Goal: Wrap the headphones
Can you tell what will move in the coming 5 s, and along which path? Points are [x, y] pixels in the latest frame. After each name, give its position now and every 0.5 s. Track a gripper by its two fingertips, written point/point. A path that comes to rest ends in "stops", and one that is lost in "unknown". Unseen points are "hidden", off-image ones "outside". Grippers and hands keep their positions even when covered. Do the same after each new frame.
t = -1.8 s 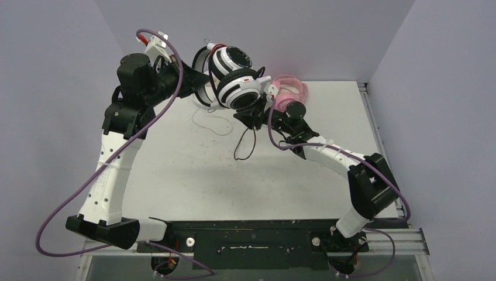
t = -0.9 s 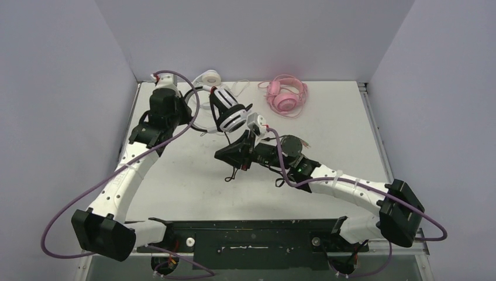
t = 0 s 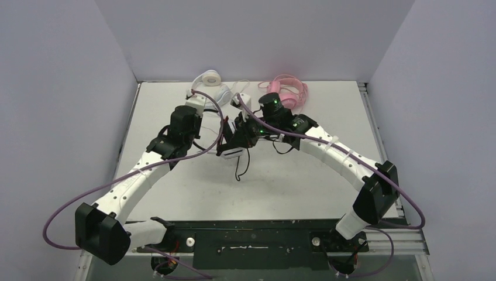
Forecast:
black and white headphones: [223, 136] [230, 147] [233, 157] [235, 158] [239, 146] [244, 119] [226, 93] [217, 101] [218, 126] [228, 144] [235, 147]
robot's left gripper: [191, 122]/[192, 122] [197, 130]/[199, 130] [205, 140]/[206, 141] [209, 141]/[210, 142] [216, 131]/[217, 131] [225, 115]/[226, 115] [204, 92]/[205, 92] [177, 100]/[178, 100] [184, 116]/[186, 116] [199, 127]/[201, 127] [211, 127]/[212, 128]
robot's right gripper: [230, 143]/[230, 142] [237, 141]/[238, 140] [247, 136]/[249, 134] [254, 131]/[259, 127] [252, 131]/[257, 126] [243, 130]/[246, 125] [224, 169]/[224, 165] [211, 163]/[211, 160] [230, 132]/[231, 131] [245, 124]/[248, 121] [255, 131]/[261, 124]

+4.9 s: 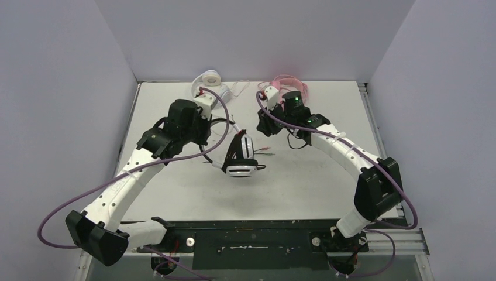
black and white headphones: [234, 151] [237, 132] [239, 119] [242, 113] [243, 106] [243, 104] [243, 103] [235, 98] [227, 103] [225, 118] [226, 133]
robot's left gripper: [209, 131]/[210, 132] [213, 111]/[214, 111] [212, 104]/[214, 104] [217, 100]/[218, 100] [216, 92]/[218, 92] [217, 93]/[219, 93] [218, 92]/[220, 92] [212, 90]/[213, 90] [202, 111]/[203, 110] [200, 127]/[201, 126] [202, 140]/[203, 139]
robot's right gripper: [257, 128]/[262, 124] [260, 126]/[270, 117] [263, 138]/[278, 122] [252, 141]/[262, 122] [252, 144]/[261, 127] [261, 147]/[275, 129] [251, 139]/[258, 126] [242, 147]/[243, 146] [226, 157]/[227, 155] [210, 141]/[211, 140] [208, 134]/[214, 134]

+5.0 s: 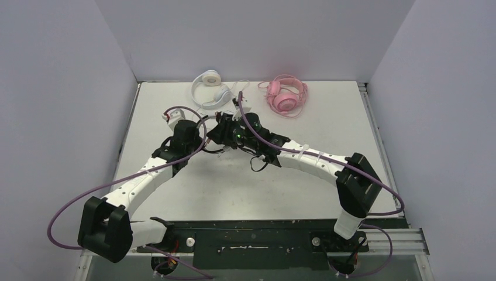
black and white headphones: [226, 134] [229, 137] [230, 138] [230, 138] [229, 137] [227, 135] [225, 134] [224, 143] [224, 151] [225, 156] [225, 157]
robot's left gripper: [202, 140]/[203, 140] [205, 147]/[206, 147] [205, 150]/[207, 149] [204, 147]/[206, 146] [202, 145]/[203, 144] [201, 143]/[202, 142] [200, 145]/[201, 144] [192, 156]/[193, 156] [198, 157]/[199, 157] [200, 164]/[202, 163] [200, 165]/[201, 164]
robot's right gripper: [209, 134]/[214, 134] [207, 129]/[219, 129] [208, 137]/[220, 133] [249, 163]/[259, 155] [240, 181]/[252, 176] [228, 173]/[241, 170] [234, 173]/[235, 172] [229, 176]/[230, 175] [214, 158]/[215, 157] [215, 162]/[216, 161] [210, 166]/[211, 165]

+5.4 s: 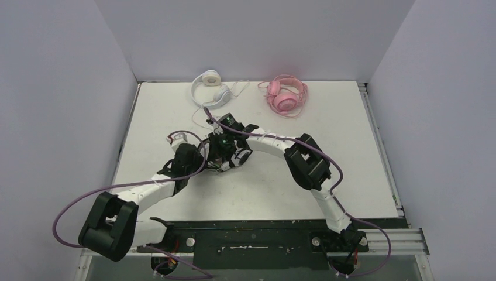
black and white headphones: [226, 153] [225, 151] [225, 151] [225, 151] [225, 151] [225, 151] [229, 151] [232, 152] [232, 155] [220, 155] [175, 151]
robot's left gripper: [200, 163]/[206, 160] [202, 162]/[210, 157] [203, 166]/[211, 162] [204, 162]/[210, 158] [204, 164]/[210, 160] [206, 163]/[212, 159] [210, 157]/[211, 156] [210, 157]/[212, 156] [209, 157]/[210, 156] [207, 155]/[209, 154] [161, 153]/[162, 152]
robot's right gripper: [209, 160]/[210, 160] [208, 157]/[209, 157] [208, 157]/[209, 156] [208, 156]/[209, 156] [208, 156]/[209, 156] [208, 156]/[210, 156] [209, 151]/[213, 150] [210, 142]/[221, 137] [222, 140]/[234, 135] [239, 135]/[254, 130] [245, 135]/[260, 130]

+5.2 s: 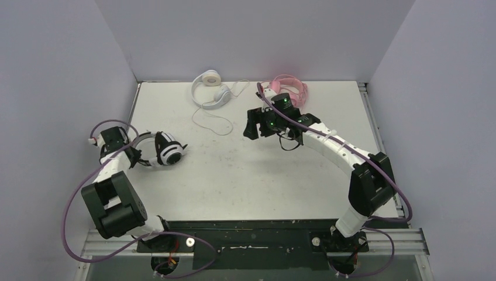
black and white headphones: [160, 149] [154, 150] [152, 152] [152, 152] [150, 151] [150, 151] [146, 147] stops
robot's left gripper: [137, 160]/[138, 158] [127, 168]/[134, 158] [114, 163]/[127, 143] [133, 146]/[148, 128] [188, 147]/[207, 138] [187, 153]/[190, 151] [164, 154]/[165, 152] [179, 139]/[191, 132] [178, 147]/[198, 139] [191, 144]/[212, 137] [179, 139]/[201, 133]
robot's right gripper: [244, 135]/[259, 129] [247, 136]/[262, 131] [249, 137]/[266, 131] [251, 136]/[269, 130] [266, 140]/[288, 135] [273, 141]/[295, 138] [274, 140]/[297, 137] [273, 145]/[294, 142] [275, 146]/[298, 145] [282, 153]/[305, 156] [293, 150]/[317, 156]

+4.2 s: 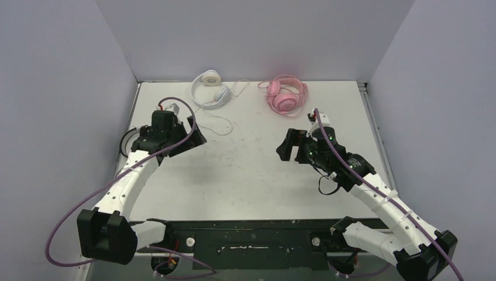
white headphones: [211, 89] [211, 89] [211, 89] [211, 89] [211, 89] [211, 89] [211, 89] [212, 92] [216, 89] [219, 91] [218, 106]
robot's left gripper: [185, 149]/[205, 140] [184, 138]/[205, 130] [178, 142]/[200, 138] [178, 133]/[201, 128] [189, 111]/[207, 101] [190, 103]/[203, 95] [189, 101]/[196, 96] [194, 105]/[195, 104] [196, 99]/[197, 99] [195, 92]/[196, 92] [178, 104]/[180, 104]
robot's right gripper: [278, 150]/[300, 150] [285, 151]/[309, 155] [294, 147]/[317, 154] [279, 138]/[302, 144] [266, 124]/[289, 125] [263, 121]/[286, 122] [268, 117]/[292, 117] [270, 115]/[294, 115] [274, 116]/[299, 116] [272, 134]/[294, 129] [276, 145]/[297, 136]

